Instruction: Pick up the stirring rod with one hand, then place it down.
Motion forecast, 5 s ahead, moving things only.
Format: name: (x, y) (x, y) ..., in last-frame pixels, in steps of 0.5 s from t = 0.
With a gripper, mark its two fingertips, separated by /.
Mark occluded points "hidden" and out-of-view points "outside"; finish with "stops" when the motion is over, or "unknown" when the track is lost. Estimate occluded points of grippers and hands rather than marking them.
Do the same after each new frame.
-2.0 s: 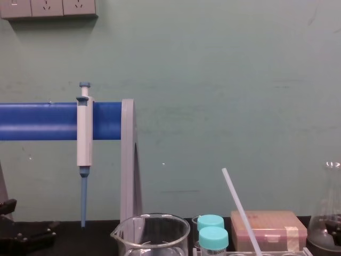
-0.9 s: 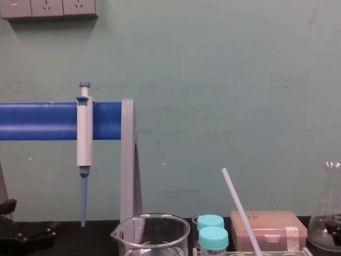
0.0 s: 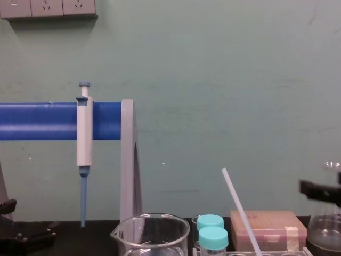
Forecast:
white translucent stirring rod: (251, 236) (251, 236) (251, 236) (251, 236) (251, 236) (251, 236) (249, 232) (253, 207) (264, 170) (274, 114) (276, 118)
right black gripper: (301, 187)/(339, 179) (222, 157)/(248, 157) (203, 189)/(226, 186) (204, 204)/(226, 200) (206, 202)/(224, 199) (215, 200)/(222, 198) (218, 195)/(222, 193) (226, 167)/(233, 165) (241, 130)/(249, 128) (254, 73)/(263, 71) (256, 77)/(264, 75)

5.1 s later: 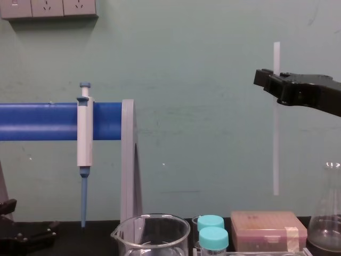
white translucent stirring rod: (277, 118) (275, 123) (274, 126) (274, 128) (274, 129) (273, 129) (271, 133) (268, 153) (267, 182) (263, 197) (260, 216)
right black gripper: (256, 78)/(264, 76) (254, 82)/(262, 81) (253, 86)/(261, 84) (252, 87)/(260, 86) (252, 87)/(260, 86) (251, 88)/(259, 87) (249, 91)/(257, 90) (247, 110)/(255, 109) (245, 139)/(253, 137) (240, 155)/(248, 154) (238, 174)/(245, 172)

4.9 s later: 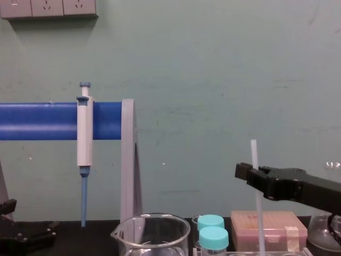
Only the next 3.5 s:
white translucent stirring rod: (259, 213) (262, 228) (258, 231) (255, 234) stops
right black gripper: (237, 171)/(245, 169) (239, 186)/(246, 185) (233, 187)/(249, 183) (227, 187)/(252, 182) (247, 187)/(278, 181) (304, 186)/(340, 180) (309, 212)/(340, 204) (312, 233)/(339, 223)

